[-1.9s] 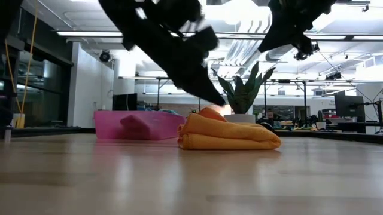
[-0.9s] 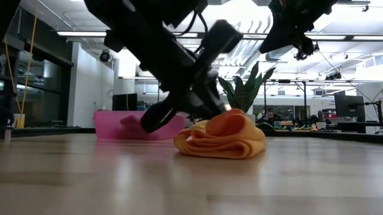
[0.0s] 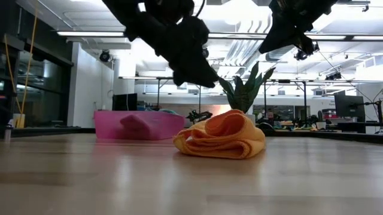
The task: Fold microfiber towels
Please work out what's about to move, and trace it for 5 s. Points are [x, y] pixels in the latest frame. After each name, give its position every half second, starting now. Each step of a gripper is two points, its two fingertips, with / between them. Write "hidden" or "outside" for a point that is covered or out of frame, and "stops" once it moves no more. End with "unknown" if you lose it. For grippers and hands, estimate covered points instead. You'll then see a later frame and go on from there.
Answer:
orange microfiber towel: [220, 136] [220, 136] [220, 136] [218, 134] [204, 110] [169, 67] [135, 63] [132, 77] [129, 90] [127, 106] [121, 77]
robot's left gripper: [213, 77]/[215, 70] [216, 83]/[218, 71] [220, 113]/[224, 104] [215, 133]/[217, 128] [212, 104]/[212, 104] [166, 25]/[166, 25] [134, 32]/[134, 32] [134, 51]/[134, 51] [133, 71]/[133, 71] [134, 81]/[134, 81] [143, 75]/[143, 75]

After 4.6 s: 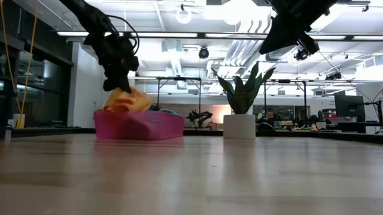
orange microfiber towel: [127, 109] [119, 69] [111, 29] [123, 85] [134, 104] [135, 109] [135, 113] [134, 115] [135, 114] [132, 118] [132, 119]
robot's left gripper: [130, 86]/[130, 86] [145, 63]/[145, 63] [120, 6]/[120, 6] [129, 59]/[129, 59] [139, 78]/[139, 78] [128, 85]/[128, 85] [129, 100]/[129, 100] [135, 97]/[135, 97] [143, 94]/[144, 93] [147, 74]/[148, 72] [131, 92]/[132, 92]

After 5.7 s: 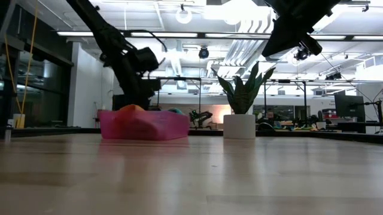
robot's left gripper: [148, 116]/[148, 116] [151, 107]/[151, 107] [148, 43]/[148, 43] outside [111, 2]/[111, 2] [100, 38]/[100, 38] [97, 48]/[97, 48] stops
robot's right gripper: [263, 56]/[263, 56] [263, 56]/[263, 56] [263, 56]/[263, 56] [262, 55]/[262, 55] [248, 35]/[248, 35] [254, 32]/[254, 32] [269, 23]/[269, 23] [298, 24]/[298, 24] [313, 44]/[313, 44] [310, 50]/[310, 50] [310, 50]/[310, 50]

